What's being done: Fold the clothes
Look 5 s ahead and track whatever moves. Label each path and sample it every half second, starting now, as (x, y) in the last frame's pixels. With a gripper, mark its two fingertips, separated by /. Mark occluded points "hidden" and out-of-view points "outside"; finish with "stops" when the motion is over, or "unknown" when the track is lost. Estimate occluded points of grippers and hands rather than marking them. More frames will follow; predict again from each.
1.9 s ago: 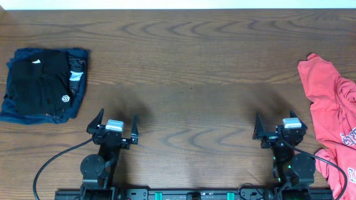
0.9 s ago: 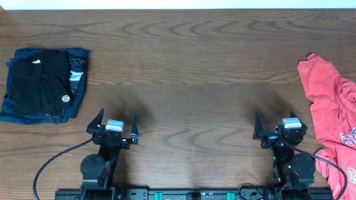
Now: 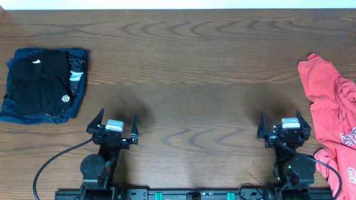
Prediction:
red printed T-shirt: (337, 125) (337, 125) (337, 125) (337, 125) (337, 125) (336, 119) (331, 100) (328, 94) stops
robot's left gripper: (104, 110)/(134, 116) (104, 110)/(134, 116) (107, 115)/(135, 118) (107, 114)/(135, 114) (111, 118)/(138, 116) (111, 117)/(138, 115) (111, 109)/(138, 108) (112, 112)/(138, 110) stops
robot's right gripper: (263, 113)/(296, 111) (264, 113)/(297, 111) (267, 112)/(298, 114) (280, 90)/(311, 94) (303, 105)/(326, 112) (314, 87)/(314, 87) (340, 11)/(355, 19) (287, 83)/(302, 88) (285, 108)/(293, 111) (288, 111)/(288, 111) (287, 102)/(291, 103)

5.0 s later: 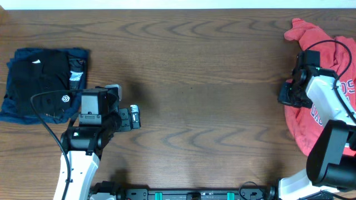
red printed T-shirt: (325, 93) (321, 91) (304, 87) (255, 78) (242, 81) (242, 81) (241, 80) (233, 77) (214, 71) stops
robot's left gripper: (112, 113)/(138, 111) (112, 113)/(138, 111) (112, 112)/(138, 110) (112, 109)/(139, 107) (132, 104)/(154, 103) (189, 119)/(209, 116) (217, 123)/(219, 122) (158, 92)/(159, 91) (152, 121)/(169, 107) (182, 122)/(198, 114) (194, 116)/(195, 116)
robot's right gripper: (287, 102)/(291, 103) (282, 108)/(291, 110) (232, 78)/(232, 78) (180, 55)/(202, 50) (270, 70)/(296, 78) (299, 78)/(325, 93) (299, 78)/(325, 93) (298, 80)/(324, 95) stops

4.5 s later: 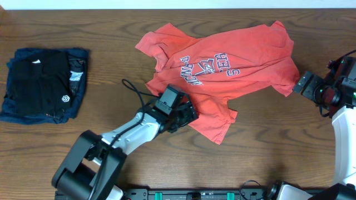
red printed T-shirt: (214, 71) (212, 73) (203, 79) (194, 86) (193, 84) (193, 83) (196, 86) (198, 88) (199, 84) (205, 86) (210, 92)
robot's left gripper: (183, 122)/(199, 113) (193, 117)/(193, 116) (136, 122)/(136, 122) (128, 120)/(129, 119) (129, 121)/(129, 120) (129, 121)/(129, 121) (129, 121)/(129, 121) (129, 121)/(129, 121) (128, 111)/(128, 110) stops
robot's right gripper: (297, 81)/(323, 96) (297, 81)/(323, 96) (294, 94)/(313, 105) (259, 98)/(276, 105) (266, 90)/(266, 90) (271, 73)/(288, 74) (274, 107)/(289, 110) (274, 112)/(277, 112) (294, 98)/(294, 98) (297, 110)/(298, 111) (293, 125)/(305, 128)

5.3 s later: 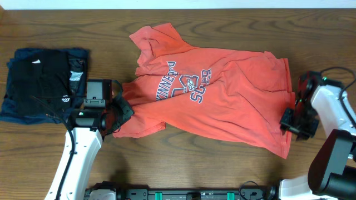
red printed T-shirt: (210, 92) (210, 92) (210, 92) (210, 92) (210, 89) (215, 83) (221, 75) (219, 58) (207, 12) (219, 61) (222, 88)
robot's left gripper: (126, 112)/(127, 112) (126, 112)/(126, 112) (126, 113)/(126, 112) (126, 113)/(126, 113) (125, 109)/(126, 109) (110, 73)/(111, 73) (97, 47)/(97, 47) outside outside (129, 86)/(129, 85) (132, 140)/(133, 140)
robot's right gripper: (284, 135)/(295, 140) (275, 141)/(293, 154) (274, 142)/(285, 151) (278, 145)/(278, 145) (277, 141)/(277, 141) (318, 72)/(318, 72) outside (330, 12)/(330, 12) outside (327, 95)/(327, 95) (321, 132)/(321, 132)

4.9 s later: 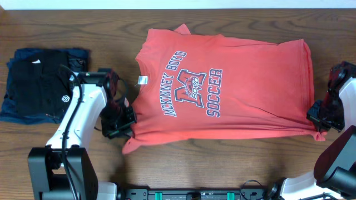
red printed T-shirt: (222, 89) (222, 79) stops
robot's left gripper: (132, 138)/(133, 137) (141, 104)/(142, 104) (143, 80)/(144, 80) (138, 85)/(152, 78) (132, 108)/(148, 100) (140, 111)/(156, 106) (128, 116)/(139, 113) (133, 114)/(143, 112) (136, 112)/(146, 110) (132, 108)/(132, 108) (107, 105)/(113, 105)
robot's right gripper: (321, 131)/(321, 131) (317, 110)/(317, 110) (316, 101)/(316, 101) (309, 88)/(319, 95) (300, 103)/(308, 109) (295, 110)/(302, 116) stops

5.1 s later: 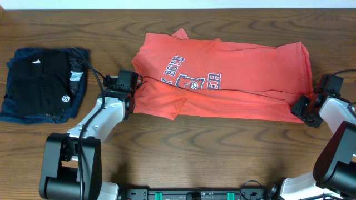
robot's left gripper: (107, 107)/(113, 106) (149, 94)/(159, 94) (177, 110)/(188, 114) (172, 110)/(182, 114) (172, 111)/(180, 114) (173, 115)/(175, 115) (175, 97)/(175, 97) (166, 90)/(182, 95) (136, 100)/(153, 102) (145, 101)/(147, 102) (133, 91)/(140, 91)

